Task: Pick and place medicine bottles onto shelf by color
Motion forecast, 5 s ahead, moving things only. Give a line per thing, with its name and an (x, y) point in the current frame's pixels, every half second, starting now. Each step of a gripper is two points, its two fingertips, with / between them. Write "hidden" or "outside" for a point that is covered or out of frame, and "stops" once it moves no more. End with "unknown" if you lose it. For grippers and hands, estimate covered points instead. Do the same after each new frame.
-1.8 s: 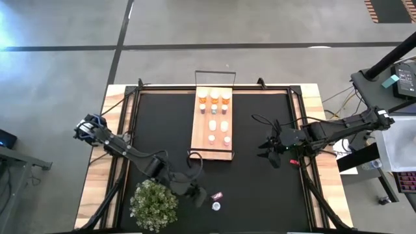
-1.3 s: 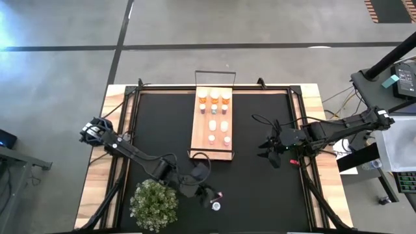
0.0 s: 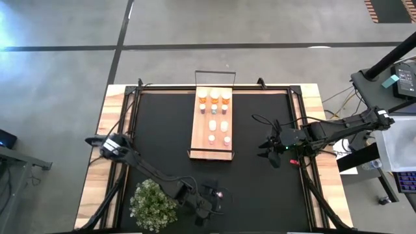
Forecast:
white medicine bottle: hidden (216, 206) (221, 194) (226, 182) (214, 136) (203, 124) (198, 122) stops
left gripper: (219, 198)/(213, 212) (219, 202)/(216, 210) (223, 190)/(220, 199) (226, 177)/(224, 189) (214, 131)/(215, 141) (204, 120)/(205, 128) (200, 119)/(201, 126) (200, 120)/(200, 127) (201, 119)/(201, 127) (201, 114)/(203, 124) (205, 106)/(208, 117)

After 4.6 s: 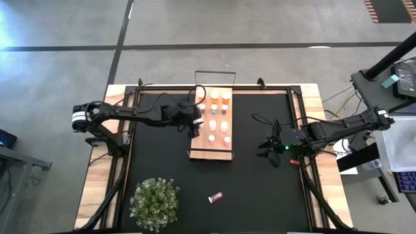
left gripper: (202, 113)/(203, 123) (205, 105)/(209, 116) (212, 133)/(214, 145) (218, 169)/(216, 183) (217, 189)/(214, 202) (216, 191)/(214, 202) (217, 190)/(214, 202) (215, 186)/(212, 200) (211, 181)/(209, 195) (208, 179)/(207, 193) (205, 177)/(205, 190)
right gripper: (257, 147)/(256, 155) (257, 147)/(256, 155) (257, 147)/(256, 155) (257, 147)/(256, 155) (257, 147)/(256, 155) (256, 147)/(255, 154) (251, 150)/(251, 157) (245, 168)/(251, 175) (243, 190)/(252, 195) (232, 191)/(239, 198) (221, 193)/(226, 200)

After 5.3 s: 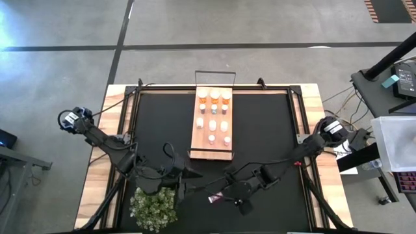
pink bottle with white cap: (215, 197) (215, 197) (215, 198) (215, 198) (222, 187) (232, 166) (232, 148) (231, 140) (229, 140) stops
left gripper: (203, 175)/(203, 189) (204, 175)/(204, 189) (204, 175)/(204, 189) (204, 175)/(204, 189) (207, 173)/(207, 186) (214, 155)/(214, 167) (219, 143)/(220, 158) (221, 135)/(223, 152) (222, 131)/(225, 149) (224, 130)/(226, 147) (224, 133)/(226, 144)
right gripper: (214, 194)/(218, 201) (211, 192)/(212, 202) (211, 194)/(212, 202) (212, 195)/(212, 201) (221, 184)/(221, 191) (233, 163)/(231, 170) (234, 145)/(232, 152) (234, 138)/(231, 145) (232, 138)/(230, 145) stops

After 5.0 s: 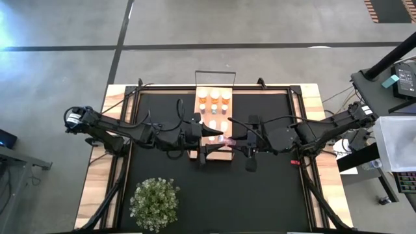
left gripper: (224, 133)/(226, 144) (224, 134)/(226, 142) (216, 132)/(216, 139) (208, 131)/(207, 137) (200, 130)/(199, 135) (197, 133)/(195, 138) (196, 132)/(193, 136) (197, 131)/(194, 136) (199, 133)/(196, 138) stops
right gripper: (229, 138)/(228, 146) (229, 138)/(228, 146) (245, 129)/(243, 139) (261, 119)/(259, 132) (273, 113)/(270, 127) (270, 118)/(267, 129) (268, 121)/(264, 132) (268, 119)/(263, 130) (269, 116)/(264, 126) (271, 113)/(265, 125) (273, 113)/(268, 123)

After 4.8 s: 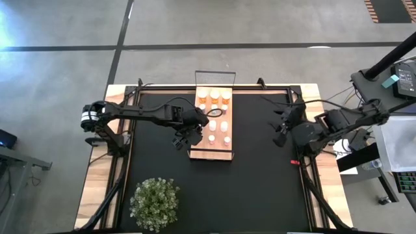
right gripper: (273, 111)/(268, 122) (272, 115)/(269, 125) (271, 118)/(269, 128) (270, 120)/(268, 129) stops

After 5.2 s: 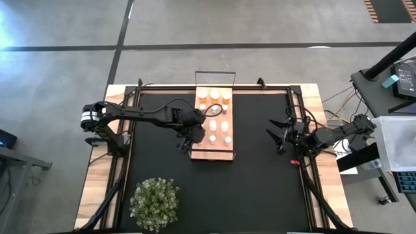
left gripper: (201, 136)/(198, 140) (201, 136)/(198, 140) (201, 135)/(198, 141) (202, 134)/(198, 142) (203, 133)/(198, 143) (192, 127)/(188, 137) (181, 122)/(178, 133) (173, 123)/(172, 134) (168, 125)/(168, 135) (162, 122)/(162, 132) (162, 122)/(162, 131)

